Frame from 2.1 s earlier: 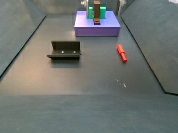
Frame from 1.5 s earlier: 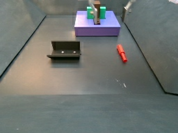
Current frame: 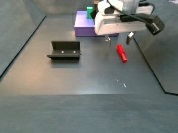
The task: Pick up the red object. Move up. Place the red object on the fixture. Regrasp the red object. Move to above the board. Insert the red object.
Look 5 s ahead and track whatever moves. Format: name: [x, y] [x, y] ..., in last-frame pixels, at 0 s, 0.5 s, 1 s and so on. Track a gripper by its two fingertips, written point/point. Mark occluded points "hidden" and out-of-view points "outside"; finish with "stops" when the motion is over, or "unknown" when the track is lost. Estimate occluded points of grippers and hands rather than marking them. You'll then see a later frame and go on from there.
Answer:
red stepped peg: [122, 53] [122, 53] [122, 53] [122, 53] [121, 53] [120, 52] [119, 52] [117, 47] [114, 40] [107, 35] [98, 32]
gripper: [108, 46]/[126, 44] [107, 49]/[124, 47] [107, 49]/[125, 47] [112, 49]/[123, 48] [114, 49]/[122, 48] [113, 49]/[121, 48] [111, 48]/[119, 47] [113, 38]/[122, 38] [108, 36]/[117, 36] [102, 30]/[111, 31] [93, 26]/[102, 28]

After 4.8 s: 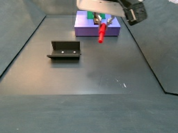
red stepped peg: [102, 32] [91, 32] [84, 31] [78, 31] [69, 34] [61, 38] [55, 41] [56, 42] [61, 42] [62, 42] [63, 43]
gripper: [97, 27]/[106, 29] [87, 26]/[95, 28] [78, 25]/[87, 26] [72, 24]/[82, 25] [64, 26]/[73, 28] [56, 28]/[65, 30] [49, 32]/[59, 34] [51, 34]/[60, 35] [57, 33]/[66, 35] [57, 35]/[66, 36] [57, 35]/[65, 36]

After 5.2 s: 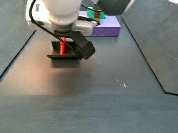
gripper: [57, 35]/[66, 36] [58, 35]/[67, 37] [53, 35]/[73, 37] [53, 35]/[73, 37] [50, 29]/[71, 31] [47, 24]/[69, 26] [46, 24]/[69, 23] [42, 25]/[65, 24] [40, 28]/[63, 27] [44, 31]/[66, 29] [47, 35]/[67, 33]

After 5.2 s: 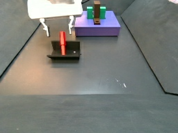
red stepped peg: [63, 43] [63, 43] [63, 43] [63, 43] [64, 43] [64, 42] [65, 42] [62, 25] [60, 12] hidden hidden
gripper: [49, 36]/[69, 34] [52, 38]/[72, 37] [54, 38]/[74, 37] [55, 40]/[75, 39] [61, 39]/[69, 39] [60, 39]/[69, 38] [59, 38]/[68, 38] [58, 35]/[68, 35] outside outside outside

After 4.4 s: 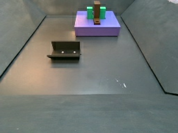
red stepped peg: hidden hidden hidden hidden hidden [94, 1] [95, 5] [96, 9] [98, 10] stops
gripper: outside outside outside outside outside outside outside [91, 4]/[99, 5] [95, 5]/[102, 6] stops

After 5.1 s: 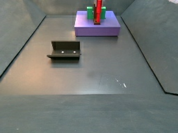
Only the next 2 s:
red stepped peg: [99, 11] [99, 10] [99, 10] [97, 12] [97, 18]
gripper: [94, 5]/[102, 6] [95, 5]/[102, 6] [95, 5]/[102, 5] [93, 6]/[100, 7] [93, 13]/[100, 13]

